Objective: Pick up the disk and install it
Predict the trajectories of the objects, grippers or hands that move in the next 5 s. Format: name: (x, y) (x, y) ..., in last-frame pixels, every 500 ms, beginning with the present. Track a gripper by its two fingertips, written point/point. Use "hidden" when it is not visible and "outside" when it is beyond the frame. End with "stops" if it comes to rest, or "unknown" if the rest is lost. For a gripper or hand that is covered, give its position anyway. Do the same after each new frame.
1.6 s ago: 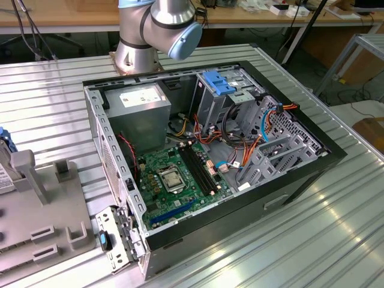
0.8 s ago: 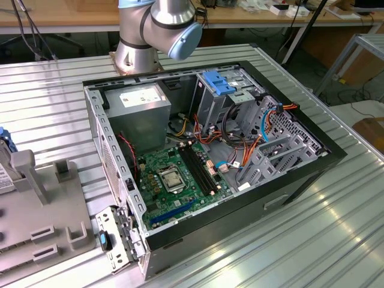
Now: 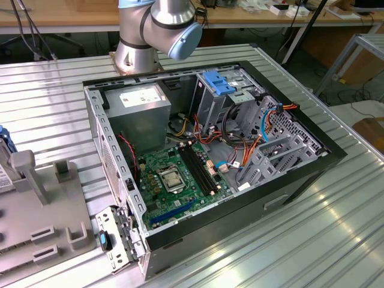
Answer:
hard disk in blue caddy: (7, 161) (7, 162) (8, 163) (8, 163) (8, 164) (8, 165) (7, 164) (7, 162) (6, 159) (6, 156) (5, 153)

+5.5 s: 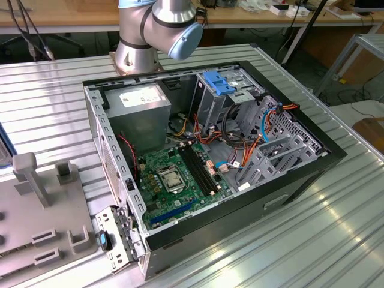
hard disk in blue caddy: (5, 148) (4, 144) (2, 139) (0, 130) hidden hidden hidden hidden hidden (7, 63) (14, 56)

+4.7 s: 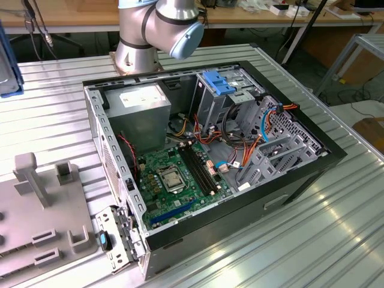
hard disk in blue caddy: (7, 63) (18, 52) (28, 45) (37, 43) (50, 42) (71, 41) (92, 40) (107, 39) (119, 39) (127, 40) (134, 40)
gripper: outside outside outside outside outside outside outside outside outside/(102, 0) outside/(110, 2) outside/(120, 3)

